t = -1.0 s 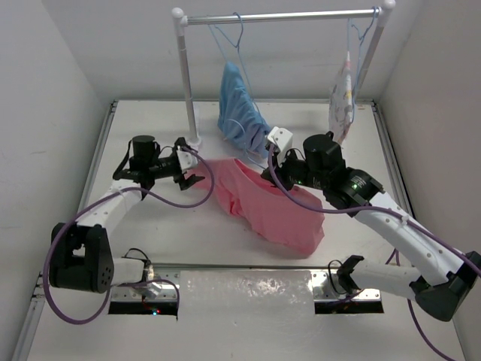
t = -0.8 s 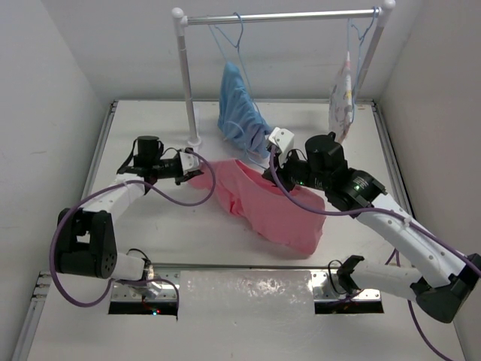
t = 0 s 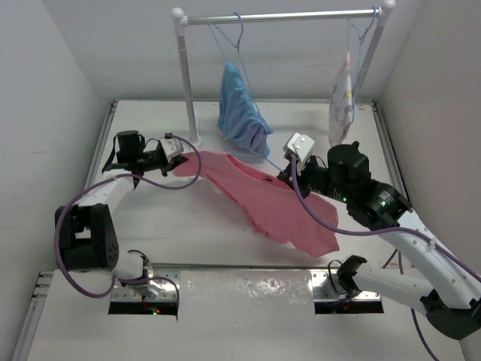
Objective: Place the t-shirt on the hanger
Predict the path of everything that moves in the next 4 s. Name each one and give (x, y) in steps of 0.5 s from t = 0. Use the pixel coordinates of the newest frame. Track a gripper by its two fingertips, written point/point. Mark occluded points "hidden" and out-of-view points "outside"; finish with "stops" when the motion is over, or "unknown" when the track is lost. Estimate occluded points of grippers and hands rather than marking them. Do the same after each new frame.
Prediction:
pink t-shirt: (267, 202) (290, 209) (307, 198) (307, 127) (309, 106) (303, 109) stops
light blue wire hanger: (280, 180) (302, 178) (320, 153) (321, 78) (323, 54) (315, 60) stops
robot's left gripper: (187, 158)/(187, 159) (182, 146)/(194, 172) (172, 143)/(189, 165) (170, 143)/(188, 166) (171, 144)/(188, 166) (173, 149)/(189, 172) (156, 146)/(180, 160) (137, 169)/(165, 173) (136, 171)/(164, 173)
robot's right gripper: (279, 174)/(279, 173) (303, 186)/(303, 186) (328, 166)/(329, 166) (317, 71)/(318, 71) (324, 56)/(325, 55) (312, 80)/(322, 77) (303, 123)/(333, 111) (290, 202)/(312, 198) (307, 200)/(333, 200)

